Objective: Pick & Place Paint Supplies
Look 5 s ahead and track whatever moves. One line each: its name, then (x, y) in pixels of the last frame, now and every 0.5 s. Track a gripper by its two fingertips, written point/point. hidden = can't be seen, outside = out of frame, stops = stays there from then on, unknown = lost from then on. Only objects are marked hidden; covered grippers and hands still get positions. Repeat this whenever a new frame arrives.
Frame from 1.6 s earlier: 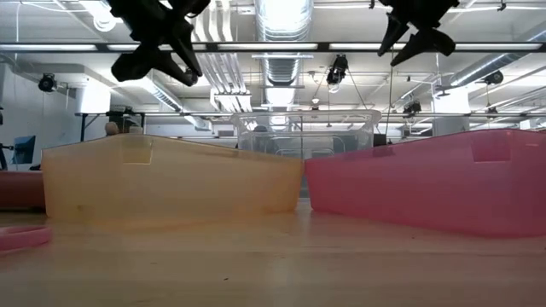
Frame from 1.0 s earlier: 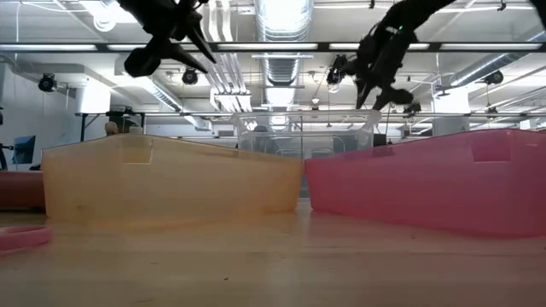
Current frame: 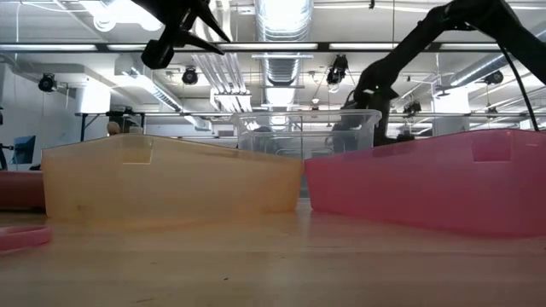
thin black paintbrush: hidden hidden hidden hidden hidden hidden hidden hidden hidden (389, 120) (383, 62)
robot's left gripper: (223, 53)/(230, 43) (225, 51)/(232, 40) (225, 50)/(232, 39) (228, 45)/(235, 34) (229, 44)/(235, 33) (230, 43)/(236, 31) (231, 42)/(237, 30) (234, 36)/(240, 24) stops
robot's right gripper: (359, 168)/(374, 172) (361, 191)/(377, 194) (354, 189)/(369, 192) (354, 193)/(370, 196) (354, 198)/(369, 200) (361, 201)/(366, 202) (362, 197)/(362, 197) (374, 184)/(375, 184) (374, 150)/(374, 150) (398, 113)/(398, 113) (392, 47)/(392, 47)

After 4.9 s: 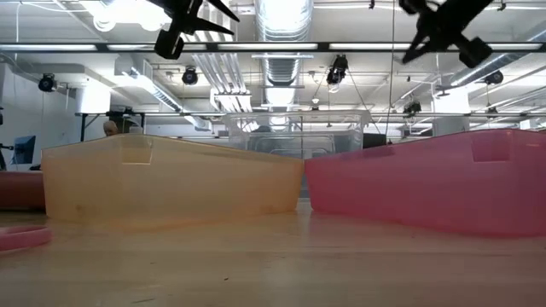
thin black paintbrush: (398, 61) (326, 67) (254, 74) (182, 81) hidden hidden hidden hidden hidden hidden hidden
robot's left gripper: (234, 33)/(239, 21) (234, 36)/(239, 24) (234, 34)/(239, 22) (234, 33)/(239, 20) (233, 29)/(238, 17) (230, 24)/(234, 11) (215, 21)/(219, 9) (188, 62)/(195, 53) (205, 49)/(211, 39) (206, 45)/(212, 36) (207, 43)/(213, 33)
robot's right gripper: (401, 63)/(401, 63) (334, 27)/(334, 27) (246, 39)/(246, 39) (222, 90)/(222, 90) (227, 94)/(228, 94) (217, 79)/(227, 94) (238, 51)/(255, 72) outside/(315, 13) outside outside outside

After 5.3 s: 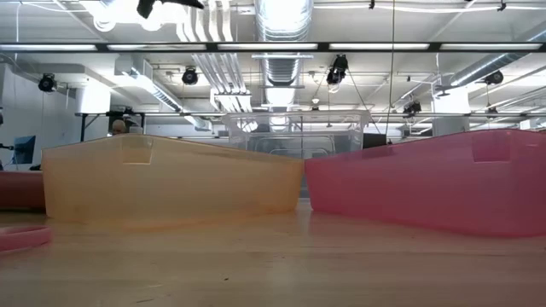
green box: (137, 164) (137, 164) (137, 164) (137, 164) (137, 164) (137, 164) (137, 164) (137, 164) (137, 164) (160, 136) (199, 89)
robot's left gripper: (205, 9)/(210, 1) (162, 55)/(170, 53) (143, 105)/(150, 106) (126, 116)/(144, 118) (132, 124)/(148, 126) (125, 132)/(141, 134) (128, 135)/(143, 137) (131, 136)/(146, 137) (132, 136)/(142, 137) (139, 119)/(149, 119) (178, 62)/(187, 58)

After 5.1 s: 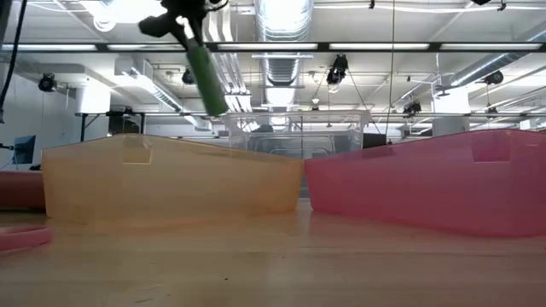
green box: (206, 79) (246, 85) (264, 103) (271, 125) (268, 147) (262, 158) (259, 162) stops
robot's left gripper: (189, 53)/(198, 48) (233, 54)/(240, 47) (253, 68)/(259, 61) (261, 90)/(267, 86) (262, 117)/(267, 114) (259, 121)/(261, 120) (259, 130)/(261, 129) (258, 130)/(260, 128) (257, 130)/(262, 127) (271, 93)/(278, 89) (228, 33)/(228, 16)
robot's right gripper: outside outside outside/(435, 3) outside/(439, 16) outside/(439, 15) stops

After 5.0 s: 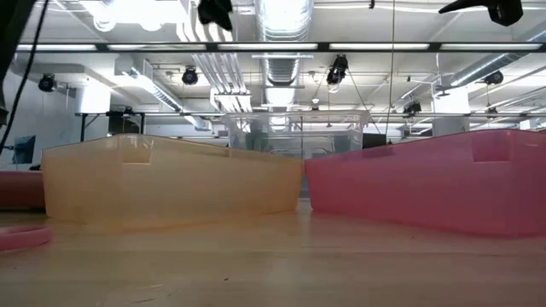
red box: (43, 190) (43, 190) (43, 190) (43, 190) (43, 190) (43, 190) (43, 190) (43, 190) (56, 177) (115, 123) (200, 48)
robot's left gripper: (228, 33)/(228, 16) (132, 49)/(116, 26) (69, 117)/(32, 107) (60, 150)/(24, 146) (58, 165)/(27, 162) (64, 185)/(40, 188) (87, 187)/(83, 189) (92, 197)/(90, 200) (108, 182)/(108, 183) (146, 125)/(147, 121) (221, 44)/(225, 33)
robot's right gripper: outside/(437, 12) outside/(436, 9) outside/(434, 6) outside/(433, 7) outside/(427, 9) outside/(429, 8) outside/(429, 7) outside/(429, 7) outside/(426, 2) outside outside

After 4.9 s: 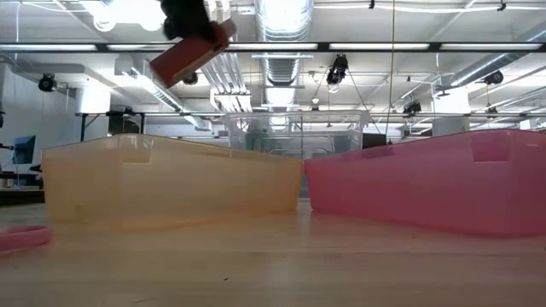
red box: (190, 55) (238, 20) (244, 14) (243, 11) (243, 10) (248, 12) (271, 28) (308, 52) (301, 88) (295, 124) (291, 146)
robot's left gripper: (209, 53)/(212, 43) (256, 13)/(259, 1) (268, 1)/outside outside outside outside outside outside outside stops
robot's right gripper: outside outside outside outside outside outside outside (320, 14)/(321, 20) (307, 63)/(309, 67) (294, 91)/(296, 94) (291, 104)/(294, 107)

